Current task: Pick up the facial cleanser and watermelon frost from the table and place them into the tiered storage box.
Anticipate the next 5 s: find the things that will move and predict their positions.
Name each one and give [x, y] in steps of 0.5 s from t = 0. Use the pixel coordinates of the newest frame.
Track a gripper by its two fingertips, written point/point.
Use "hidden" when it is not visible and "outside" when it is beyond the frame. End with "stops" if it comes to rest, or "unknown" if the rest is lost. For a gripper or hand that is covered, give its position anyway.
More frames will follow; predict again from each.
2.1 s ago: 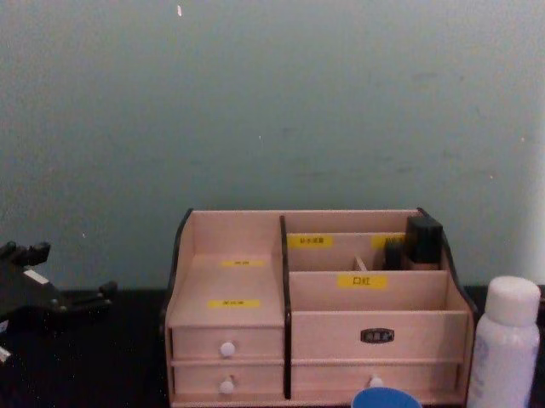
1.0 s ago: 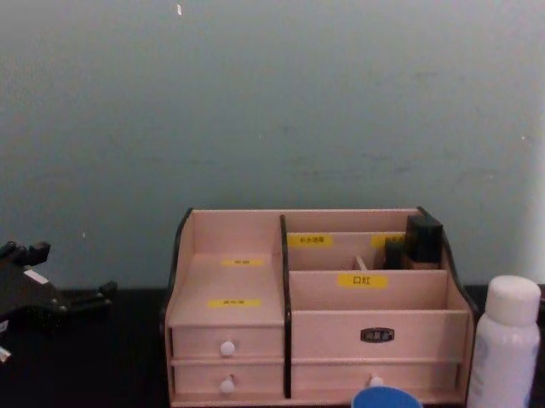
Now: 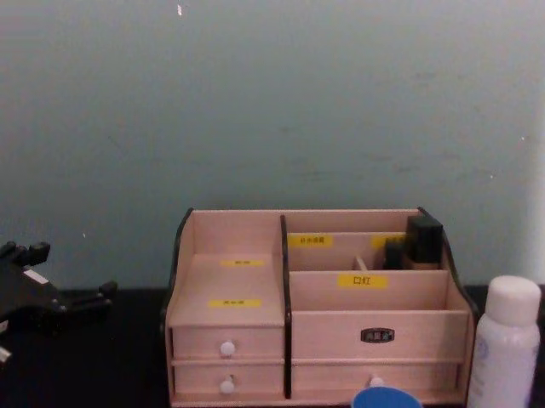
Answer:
white spray bottle: [506, 361] [506, 361] [506, 361] [506, 361] [506, 361] [506, 361] [508, 360] [510, 355] [503, 289] [466, 220] [415, 190]
robot's right gripper: outside outside [534, 390]/outside [495, 381]/outside [479, 363]/[538, 334] [477, 362]/[536, 333] [488, 356]/[523, 338] [492, 351]/[527, 334] [495, 281]/[527, 266] [452, 199]/[484, 189] [400, 173]/[432, 165]

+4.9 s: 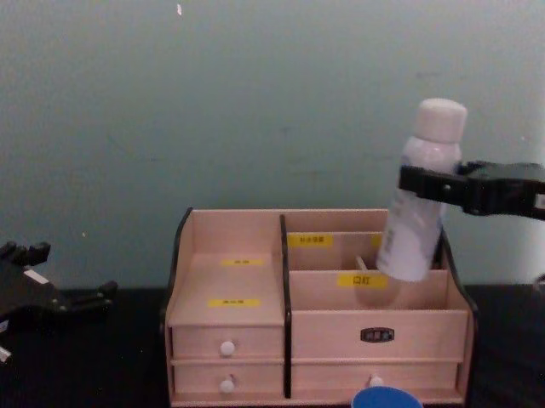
white spray bottle: [422, 191] [384, 183] [362, 183] [353, 184] [349, 179] [350, 176] [351, 174] [351, 180] [351, 186] [348, 192] [346, 204]
robot's right gripper: [408, 175]/[440, 167] [370, 170]/[402, 162] [348, 170]/[379, 163] [340, 170]/[371, 163] [336, 165]/[366, 159] [336, 166]/[367, 160] [339, 158]/[370, 152] [339, 171]/[370, 164] [337, 170]/[368, 163] [335, 179]/[365, 171] [332, 190]/[362, 181]

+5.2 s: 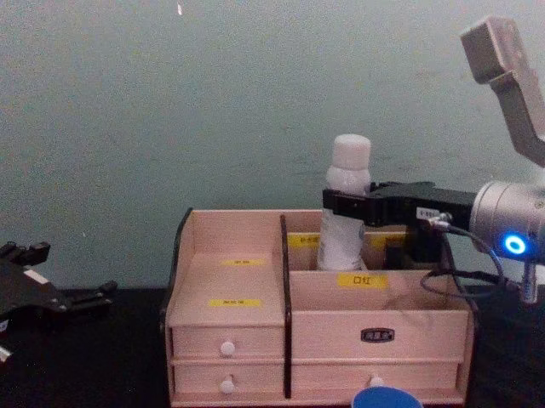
white spray bottle: [345, 210] [345, 220] [344, 229] [344, 239] [336, 248] stops
robot's right gripper: [331, 198]/[361, 189] [330, 213]/[361, 205] [331, 223]/[361, 214] [330, 227]/[360, 218] [324, 229]/[367, 216] [321, 229]/[371, 214] [334, 193]/[386, 178] [379, 251]/[425, 223] [407, 369]/[445, 321] outside/[435, 370] outside/[426, 384]

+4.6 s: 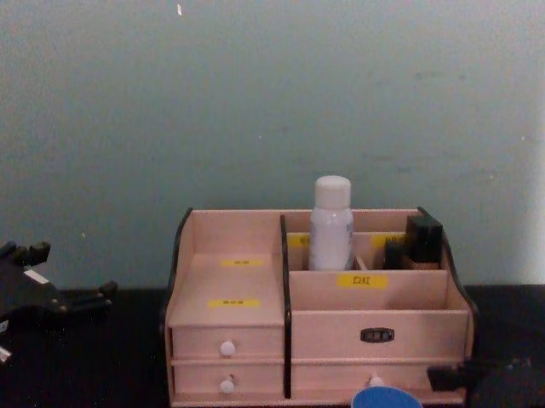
clear jar with blue lid: [387, 402] [387, 402] [387, 402] [387, 402] [387, 402] [387, 401] [387, 401] [385, 398] [381, 382] [362, 341] [318, 287]
robot's right gripper: outside/[433, 375] outside/[424, 384] outside/[409, 382] outside/[408, 384] outside/[407, 384] outside/[400, 390] outside/[400, 390] outside/[400, 390] [369, 391]/[397, 355] [360, 323]/[390, 290] [313, 264]/[345, 235]

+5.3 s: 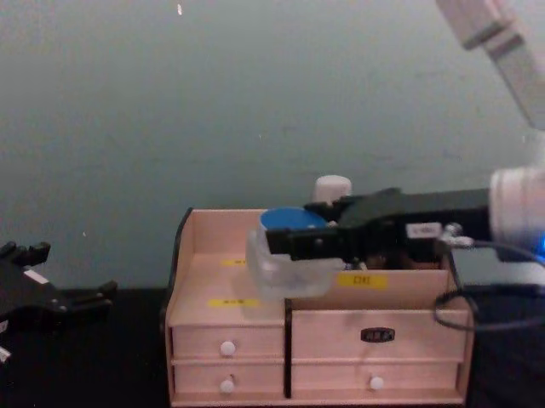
clear jar with blue lid: [291, 254] [257, 234] [243, 244] [244, 251] [244, 258] [245, 264] stops
robot's right gripper: [275, 240]/[309, 215] [235, 211]/[271, 194] [223, 228]/[259, 211] [225, 243]/[260, 227] [227, 244]/[263, 229] [225, 246]/[265, 229] [220, 248]/[270, 227] [220, 206]/[272, 188] [307, 117]/[362, 109] [449, 133]/[512, 129] [486, 220]/outside

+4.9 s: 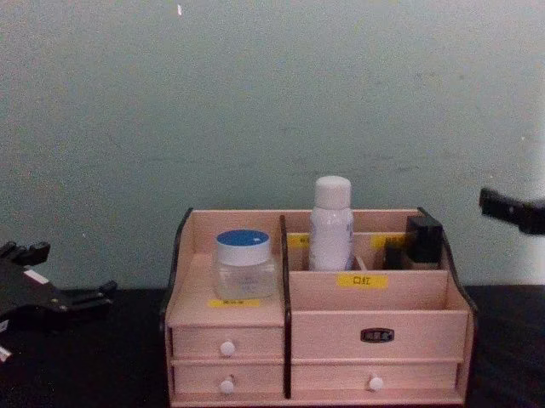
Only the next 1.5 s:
robot's right gripper: [488, 201]/outside [484, 255]/outside stops

